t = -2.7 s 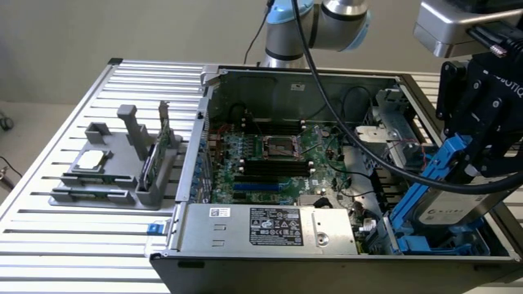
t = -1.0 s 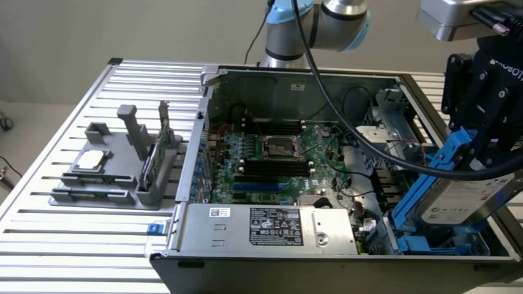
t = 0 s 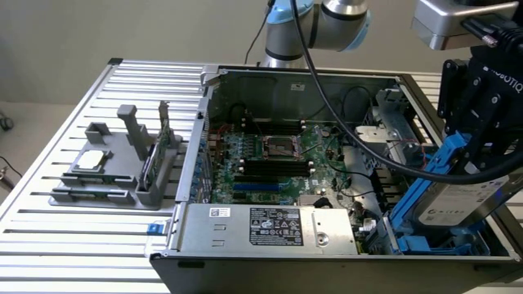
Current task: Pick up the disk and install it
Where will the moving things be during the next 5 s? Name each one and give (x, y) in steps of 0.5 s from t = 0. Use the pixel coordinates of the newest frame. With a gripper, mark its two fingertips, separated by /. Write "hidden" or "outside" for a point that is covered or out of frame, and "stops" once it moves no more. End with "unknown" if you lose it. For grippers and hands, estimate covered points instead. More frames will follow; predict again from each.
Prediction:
hard disk in blue caddy: (458, 192) (455, 194) (452, 195) (450, 197) (449, 198) (442, 207) (430, 221) (418, 235) stops
gripper: (446, 166)/(457, 182) (443, 168)/(453, 185) (439, 171)/(450, 187) (437, 173)/(446, 189) (435, 173)/(445, 189) (434, 174)/(444, 190) (432, 172)/(445, 193) (431, 171)/(444, 192) (431, 173)/(443, 192) (436, 181)/(443, 192) (437, 186)/(443, 196)

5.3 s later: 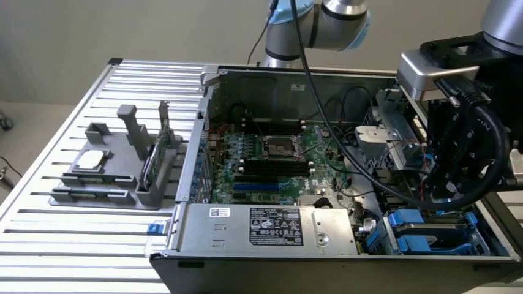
gripper: (435, 188)/(441, 198) (429, 191)/(435, 201) (427, 194)/(432, 204) (424, 198)/(430, 208) (422, 202)/(427, 212) (426, 204)/(431, 214) (427, 207)/(432, 217) (426, 210)/(431, 219) (425, 212)/(430, 222) (422, 213)/(427, 223) (420, 215)/(425, 224)

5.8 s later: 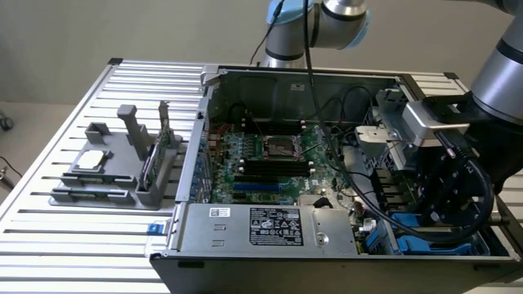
gripper: (419, 214)/(424, 223) (422, 213)/(428, 223) (425, 213)/(430, 223) (426, 214)/(432, 223) (424, 215)/(430, 225) (425, 213)/(431, 223) (429, 209)/(435, 218) (430, 205)/(436, 215) (431, 198)/(437, 208) (438, 190)/(444, 200) (438, 190)/(444, 200)

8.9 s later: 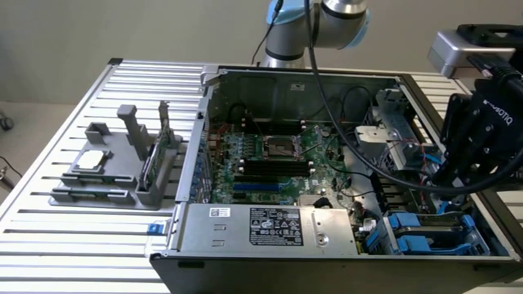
gripper: (440, 187)/(445, 197) (440, 186)/(444, 196) (440, 185)/(443, 195) (440, 185)/(442, 194) (440, 184)/(441, 193) (439, 183)/(440, 192) (439, 182)/(439, 191) (439, 182)/(438, 190) stops

